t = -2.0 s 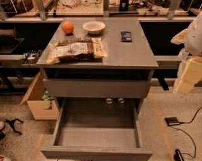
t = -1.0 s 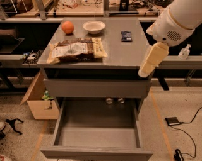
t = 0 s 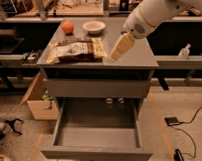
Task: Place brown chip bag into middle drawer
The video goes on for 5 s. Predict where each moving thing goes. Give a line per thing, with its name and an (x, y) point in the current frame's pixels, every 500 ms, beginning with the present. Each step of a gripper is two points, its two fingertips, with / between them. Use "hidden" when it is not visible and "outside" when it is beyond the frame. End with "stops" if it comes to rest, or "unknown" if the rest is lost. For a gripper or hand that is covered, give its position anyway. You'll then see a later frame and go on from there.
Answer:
brown chip bag: (77, 50) (77, 50) (77, 50) (77, 50) (77, 50) (77, 50) (77, 50) (77, 50) (77, 50) (79, 51) (84, 50)
robot gripper with yellow fingers: (109, 61)/(109, 56) (99, 58)/(99, 53) (86, 55)/(87, 50) (77, 54)/(79, 48) (72, 54)/(74, 48) (76, 56)/(78, 48) (79, 57)/(81, 48) (81, 59)/(84, 48) (83, 59)/(86, 50) (87, 57)/(89, 51) (93, 54)/(95, 49)

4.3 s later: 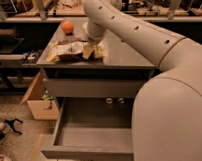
brown chip bag: (77, 51) (82, 51) (87, 50) (94, 50) (101, 52) (103, 55) (105, 66) (106, 82) (103, 98) (101, 103) (97, 110)
robot gripper with yellow fingers: (85, 58)/(87, 51) (91, 55)/(93, 49) (97, 51)/(98, 47) (104, 49)/(104, 45) (111, 49)/(110, 46) (113, 51)/(112, 48) (114, 63)/(113, 59) (115, 79)/(114, 75) (112, 95)/(111, 91) (109, 101)/(108, 97) (104, 108)/(104, 105)

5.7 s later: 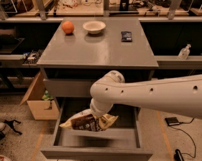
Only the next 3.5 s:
brown chip bag: (90, 121) (86, 121) (83, 122) (84, 122) (86, 122) (86, 124) (86, 128) (86, 128)
robot gripper with yellow fingers: (96, 120)/(96, 117) (92, 121)/(92, 118) (89, 122)/(90, 118) (90, 122)/(90, 118) (92, 122)/(92, 118) (90, 122)/(93, 118) (86, 121)/(96, 119) (86, 121)/(94, 118)

